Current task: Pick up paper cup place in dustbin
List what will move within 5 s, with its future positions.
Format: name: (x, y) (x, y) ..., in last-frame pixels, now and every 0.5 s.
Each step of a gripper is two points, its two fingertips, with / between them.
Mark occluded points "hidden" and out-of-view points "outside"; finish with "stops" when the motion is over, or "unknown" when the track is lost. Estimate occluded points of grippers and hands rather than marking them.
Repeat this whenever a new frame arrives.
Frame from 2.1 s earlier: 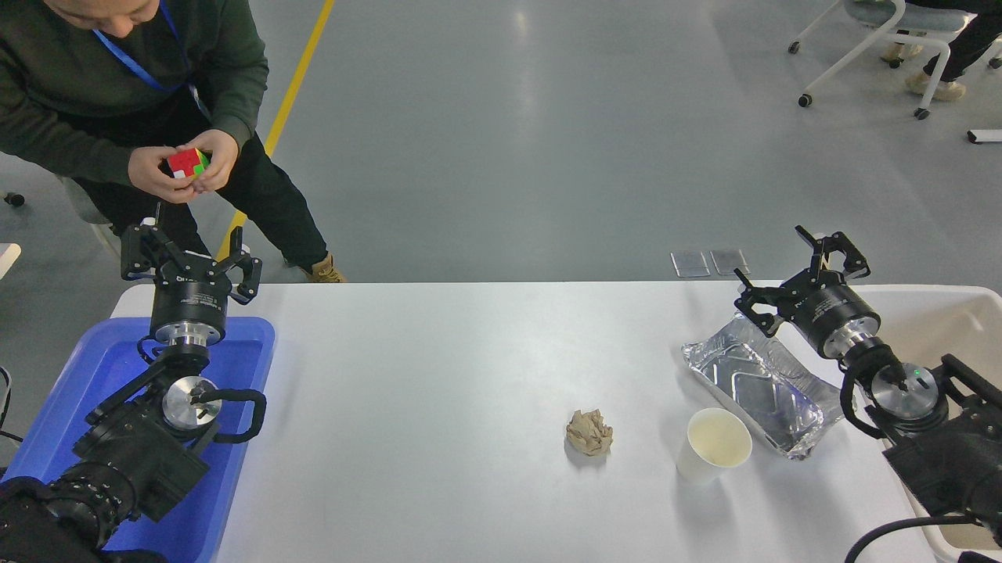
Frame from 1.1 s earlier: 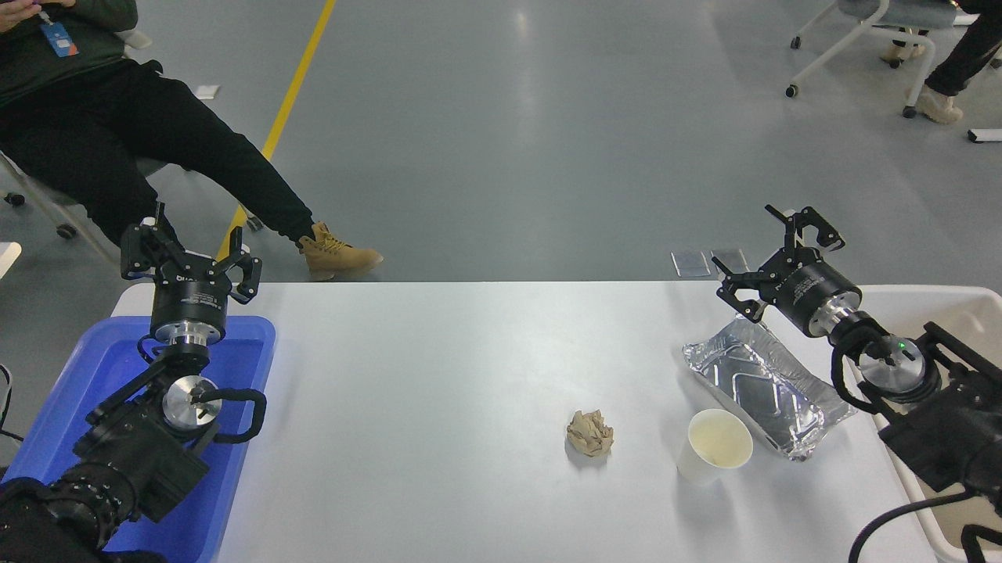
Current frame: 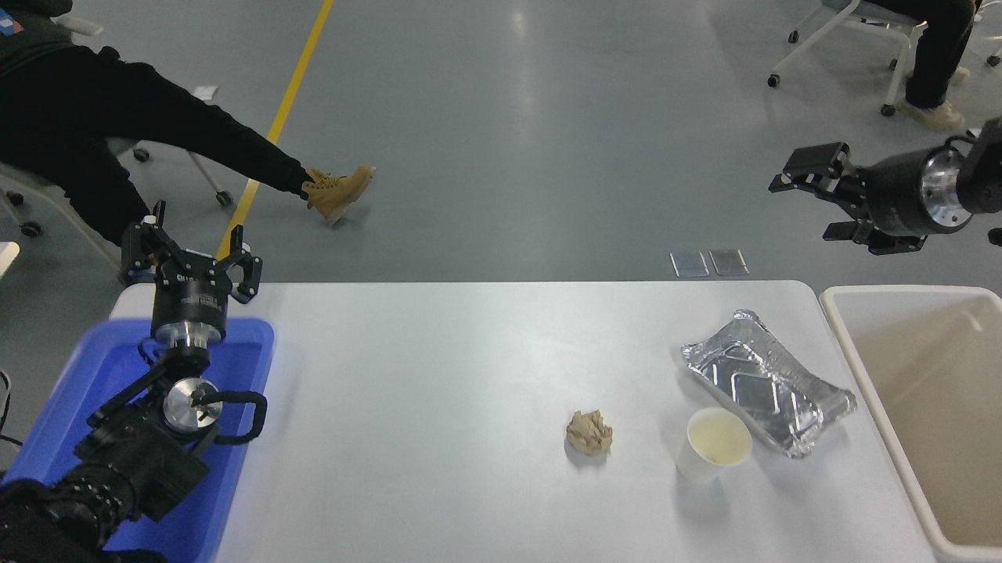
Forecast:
white paper cup: (714, 444) (714, 444) (714, 444) (714, 444) (714, 444) (714, 444) (714, 444) (714, 444) (714, 444) (725, 444) (736, 391)
robot's right gripper: (776, 195)/(829, 236) (759, 237)/(835, 249) (753, 314)/(838, 311) (740, 352)/(829, 347) (733, 370)/(814, 363) (707, 404)/(776, 393) (720, 434)/(784, 419) (726, 443)/(786, 427) (749, 445)/(750, 445) (742, 444)/(742, 444) (748, 388)/(748, 388)

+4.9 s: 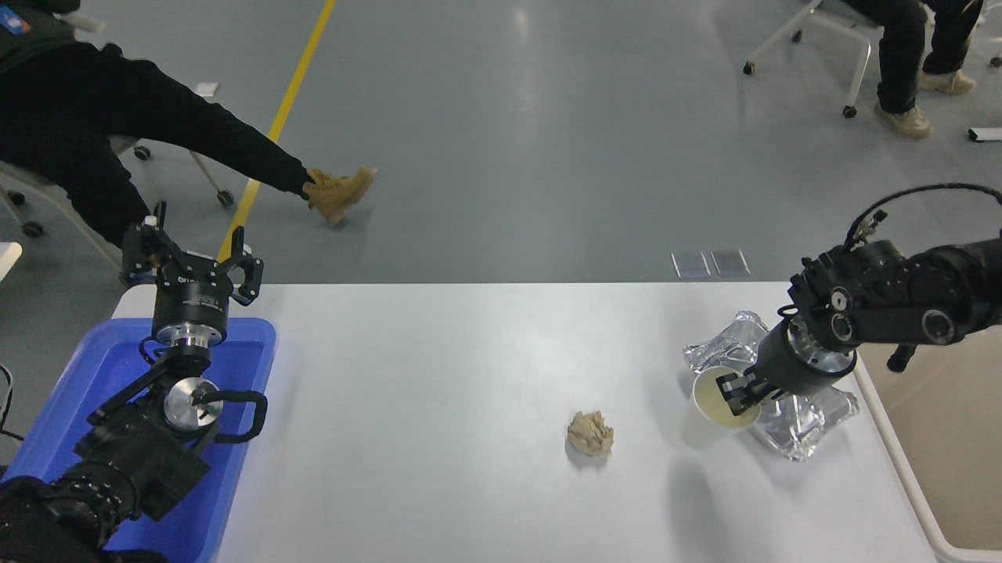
white paper cup: (720, 407) (802, 328) (857, 211) (924, 125) hidden hidden (997, 382) hidden hidden hidden hidden
robot's right gripper: (738, 406)/(738, 406) (828, 328)/(828, 328) (890, 214)/(890, 214) outside outside outside outside outside/(992, 442) outside (972, 136)/outside (805, 184)/(876, 199)

